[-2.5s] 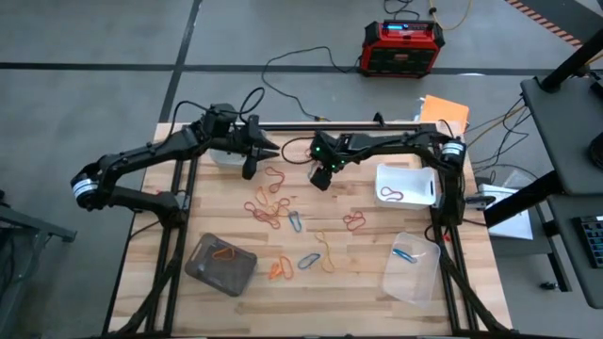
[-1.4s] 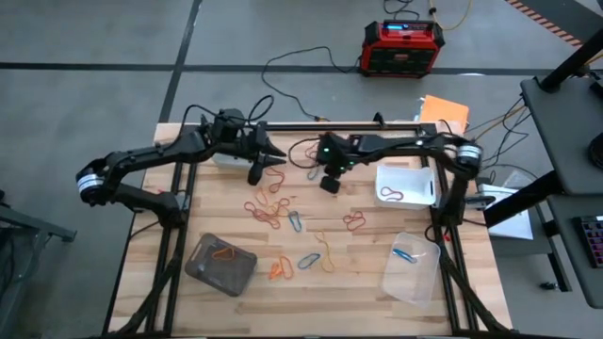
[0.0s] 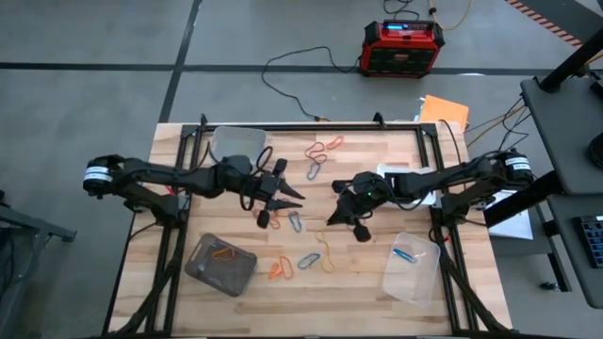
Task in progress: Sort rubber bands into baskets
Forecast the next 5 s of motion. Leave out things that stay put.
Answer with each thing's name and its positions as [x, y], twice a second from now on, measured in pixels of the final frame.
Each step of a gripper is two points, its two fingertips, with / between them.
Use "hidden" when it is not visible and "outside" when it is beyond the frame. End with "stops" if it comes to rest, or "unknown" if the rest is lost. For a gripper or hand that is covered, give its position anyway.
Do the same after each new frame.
orange rubber band: [324, 221] [323, 221] [325, 226] [323, 223] [320, 217] [318, 212] [318, 212] [272, 231] hidden hidden [218, 264]
robot's left gripper: [304, 199]/[303, 204] [305, 200]/[304, 205] [315, 198]/[313, 203] [315, 198]/[313, 203] [317, 200]/[312, 216] [321, 206]/[316, 220] [317, 212]/[317, 212] [271, 233]/[271, 233] [226, 254]/[226, 254] [219, 251]/[220, 257] [240, 236]/[239, 244]
robot's right gripper: [327, 224]/[327, 224] [326, 225]/[326, 225] [328, 232]/[328, 232] [331, 234]/[331, 234] [323, 224]/[323, 224] [321, 214]/[321, 214] [321, 214]/[320, 212] [324, 214]/[320, 202] [324, 209]/[320, 197] [322, 201]/[321, 189] [322, 202]/[321, 190]

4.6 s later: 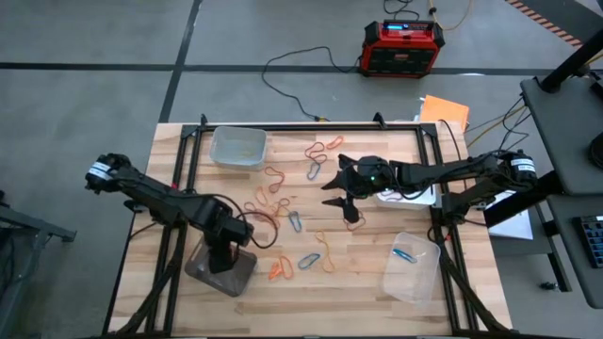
robot's left gripper: [222, 248]/[222, 255] [243, 234]/[242, 242] [263, 212]/[262, 220] [280, 215]/[279, 224] [285, 186]/[284, 193] [288, 174]/[289, 181] [274, 175]/[275, 182] [269, 169]/[271, 176] [267, 164]/[269, 171] stops
robot's right gripper: [322, 201]/[321, 189] [322, 202]/[321, 190] [322, 202]/[321, 190] [314, 195]/[314, 183] [328, 167]/[334, 159] [319, 161]/[324, 150] [334, 189]/[335, 178] [308, 173]/[312, 163] [306, 180]/[311, 172] [308, 182]/[312, 173] [312, 180]/[312, 179]

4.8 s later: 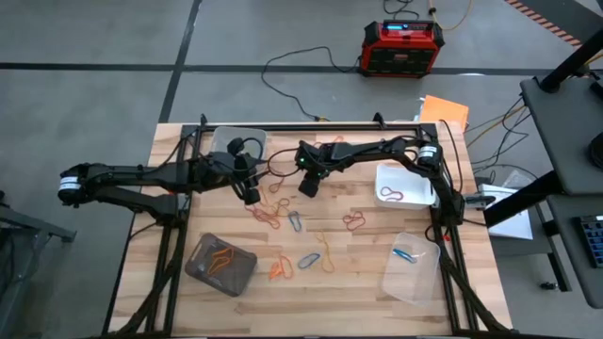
robot's left gripper: [268, 162]/[270, 169] [269, 162]/[271, 169] [271, 163]/[273, 170] [271, 163]/[273, 170] [276, 164]/[277, 172] [277, 165]/[278, 172] [279, 172]/[280, 180] [273, 197]/[272, 204] [265, 210]/[264, 217] [268, 214]/[268, 219] [271, 216]/[271, 217]
robot's right gripper: [311, 183]/[314, 179] [312, 179]/[312, 179] [334, 202]/[334, 202] [385, 248]/[385, 248] [413, 264]/[413, 264] [416, 259]/[418, 258] [386, 242]/[392, 236] [350, 211]/[353, 203] [338, 195]/[340, 187] stops

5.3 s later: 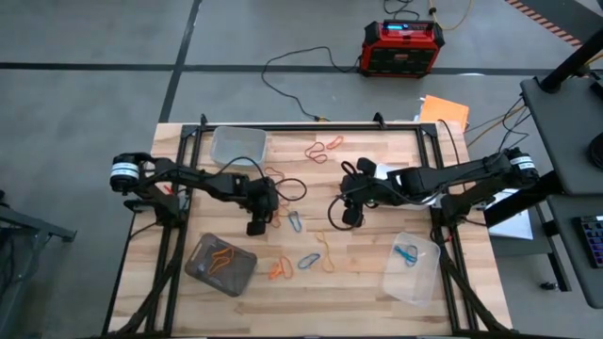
red rubber band: hidden hidden [264, 209] [264, 209] hidden hidden hidden hidden hidden hidden [298, 192]
robot's left gripper: [271, 215]/[271, 215] [277, 196]/[277, 196] [272, 196]/[272, 196] [268, 205]/[268, 205] [273, 210]/[272, 214] [273, 211]/[273, 215] [272, 207]/[272, 210] [273, 210]/[273, 210] [282, 197]/[282, 197] [290, 189]/[290, 189] [295, 185]/[295, 185]
robot's right gripper: [337, 195]/[339, 186] [331, 193]/[333, 184] [325, 193]/[328, 184] [324, 196]/[327, 187] [326, 197]/[328, 189] [326, 197]/[328, 189] [326, 197]/[328, 189] [325, 197]/[328, 189] [318, 197]/[321, 189] [301, 195]/[305, 181] [289, 193]/[294, 176]

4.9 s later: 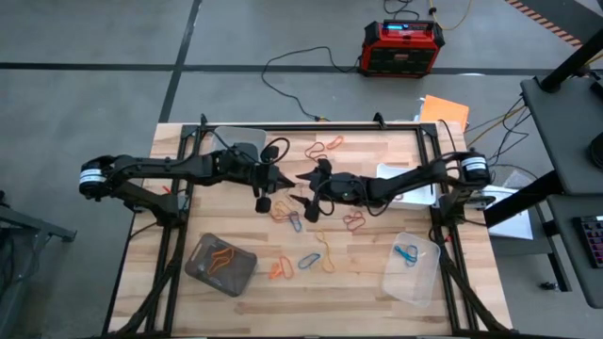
red rubber band: [298, 192] [297, 193] [295, 195] [305, 192] [321, 187] [334, 183] hidden hidden hidden hidden [399, 193]
robot's left gripper: [295, 185]/[295, 185] [297, 183]/[297, 183] [297, 180]/[297, 184] [295, 173]/[294, 187] [288, 180]/[287, 193] [285, 175]/[286, 189] [286, 175]/[286, 189] [286, 174]/[287, 188] [263, 161]/[265, 175] [257, 159]/[259, 173] [265, 153]/[266, 166]
robot's right gripper: [291, 194]/[296, 177] [287, 189]/[288, 181] [288, 185]/[288, 185] [298, 183]/[298, 183] [314, 174]/[314, 174] [335, 165]/[335, 165] [368, 158]/[368, 158] [387, 155]/[387, 155] [388, 154]/[389, 154] [396, 163]/[396, 163] [405, 176]/[405, 176]

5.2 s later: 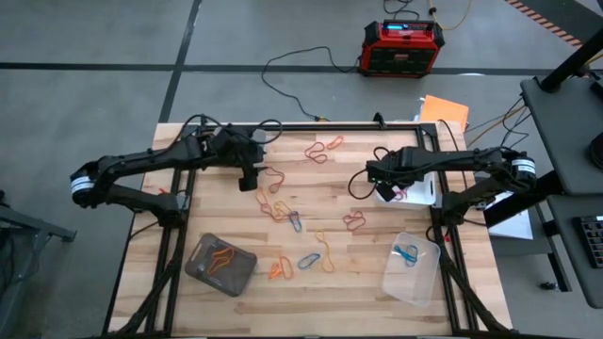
robot's left gripper: [266, 154]/[267, 167] [266, 155]/[267, 167] [266, 156]/[267, 168] [274, 177]/[273, 188] [277, 199]/[275, 210] [282, 198]/[280, 208] [281, 204]/[279, 209] [281, 202]/[281, 202] [275, 182]/[275, 182] [250, 146]/[250, 146] [233, 142]/[233, 142]
robot's right gripper: [404, 178]/[404, 178] [400, 177]/[400, 177] [391, 178]/[400, 172] [357, 163]/[366, 154] [338, 167]/[345, 157] [338, 182]/[345, 172] stops

